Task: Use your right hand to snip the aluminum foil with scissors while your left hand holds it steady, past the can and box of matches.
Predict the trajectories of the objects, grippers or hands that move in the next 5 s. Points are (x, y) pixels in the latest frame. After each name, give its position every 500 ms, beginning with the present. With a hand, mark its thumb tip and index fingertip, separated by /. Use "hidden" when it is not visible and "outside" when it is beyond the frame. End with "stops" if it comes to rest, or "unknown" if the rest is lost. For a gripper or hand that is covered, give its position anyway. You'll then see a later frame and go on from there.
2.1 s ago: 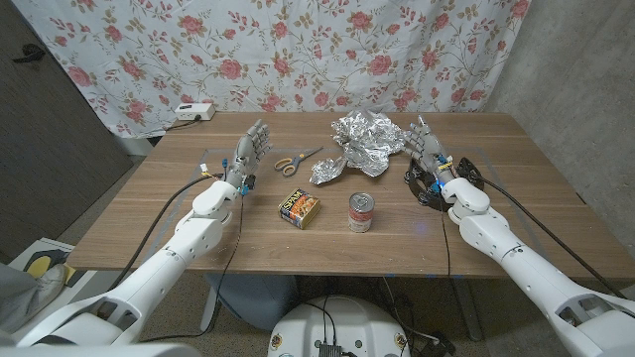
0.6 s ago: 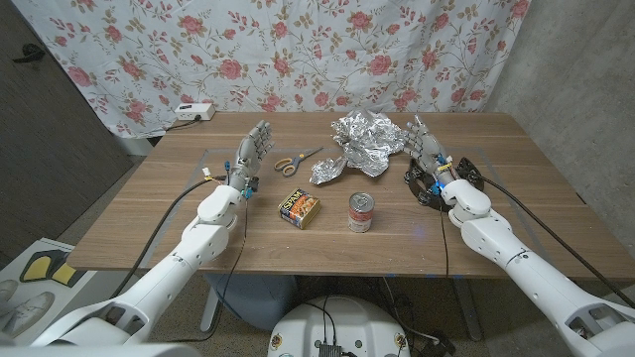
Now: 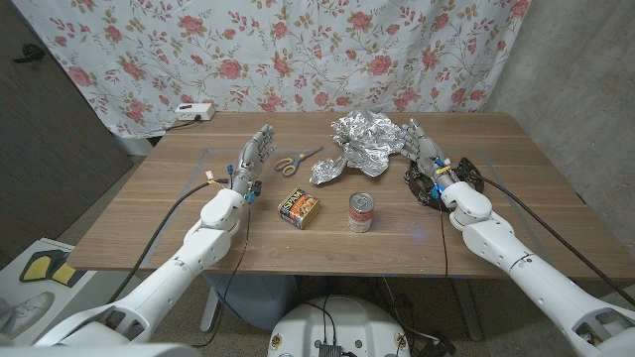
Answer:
left robot hand: (266, 125)/(272, 127) (266, 125)/(270, 127) (270, 123)/(273, 125) (277, 121)/(276, 121) (281, 122)/(274, 118) (282, 121)/(271, 115) (284, 123)/(266, 112) (284, 123)/(263, 108) (284, 123)/(261, 105) (286, 123)/(263, 101) (288, 126)/(266, 100)

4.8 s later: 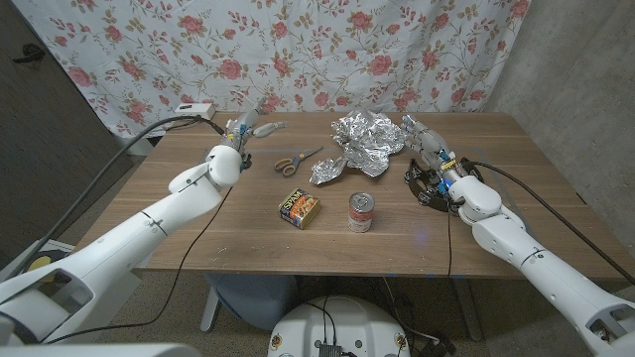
left robot hand: (287, 124)/(265, 99) (289, 128)/(268, 101) (290, 132)/(272, 104) (291, 137)/(277, 106) (292, 141)/(282, 111) (294, 144)/(286, 113) (296, 146)/(288, 115) (298, 147)/(290, 117) (299, 149)/(291, 119) (301, 150)/(293, 121) (302, 151)/(296, 123)

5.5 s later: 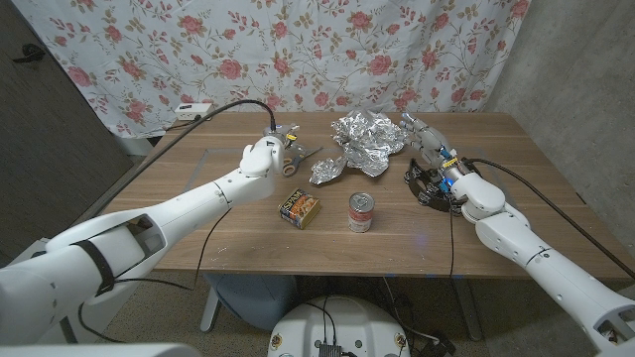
left robot hand: (304, 152)/(298, 126) (304, 153)/(299, 128) (305, 155)/(300, 131) (306, 157)/(302, 133) (306, 157)/(303, 134) (307, 157)/(305, 135) (307, 157)/(306, 137) (307, 158)/(307, 138) stops

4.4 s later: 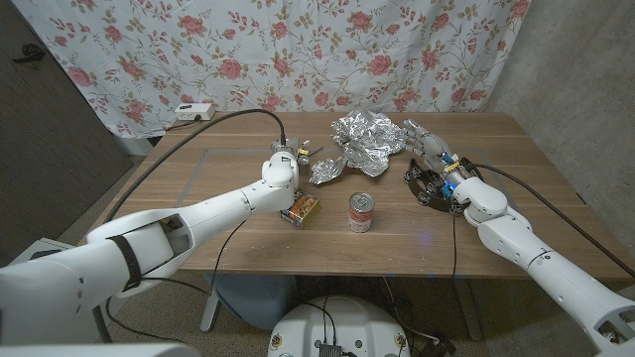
left robot hand: (307, 161)/(309, 141) (307, 161)/(310, 141) (307, 161)/(311, 141) (308, 161)/(313, 141) (310, 161)/(315, 143) (311, 163)/(319, 147) (311, 164)/(321, 150) (310, 164)/(320, 151) (308, 163)/(319, 150) (307, 162)/(317, 150) (307, 160)/(314, 148)

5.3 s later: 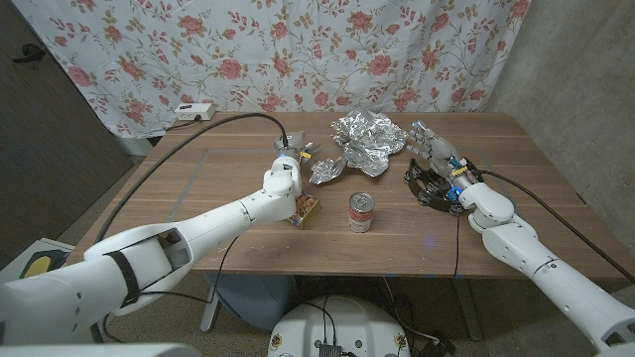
grey and yellow scissors: (299, 159) (301, 151) (303, 137) (306, 129) (307, 124) (311, 118) (319, 112) (327, 108) (331, 109) (333, 110) (336, 111)
left robot hand: (307, 157)/(312, 145) (308, 147)/(307, 137) (311, 134)/(307, 110) (313, 123)/(310, 97) (315, 116)/(312, 88) (319, 111)/(316, 81) (326, 104)/(321, 76) (334, 101)/(328, 74) (337, 102)/(335, 76) (340, 103)/(339, 78) (343, 103)/(342, 78)
right robot hand: (420, 121)/(414, 124) (421, 120)/(414, 123) (421, 119)/(415, 122) (426, 117)/(419, 120) (432, 115)/(426, 116) (433, 113)/(428, 115) (435, 109)/(430, 114) stops

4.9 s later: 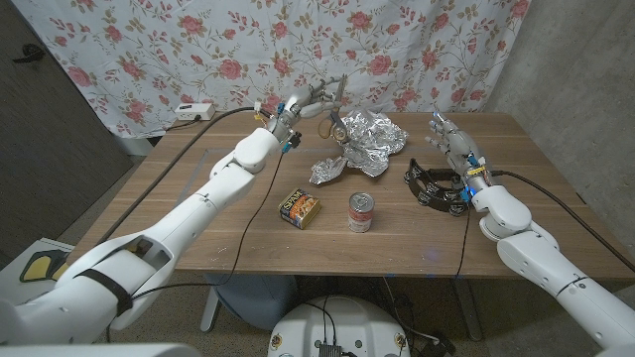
grey and yellow scissors: (335, 111) (340, 109) (345, 107) (348, 105) (352, 104) (356, 103) (359, 101) (363, 98) (369, 96) (373, 97) (375, 98)
left robot hand: (342, 103)/(341, 78) (346, 101)/(342, 77) (350, 98)/(345, 76) (353, 95)/(350, 75) (357, 94)/(354, 75) (360, 93)/(357, 75) (363, 90)/(360, 72) (366, 86)/(364, 68) (372, 85)/(370, 66) (376, 86)/(374, 66) (378, 87)/(376, 67)
right robot hand: (436, 106)/(434, 114) (436, 106)/(435, 115) (437, 108)/(436, 116) (439, 110)/(437, 117) (438, 112)/(434, 117) (437, 114)/(431, 117) (435, 115)/(427, 117) (434, 116)/(424, 118) (437, 116)/(423, 120) (434, 119)/(419, 123) (428, 123)/(414, 124)

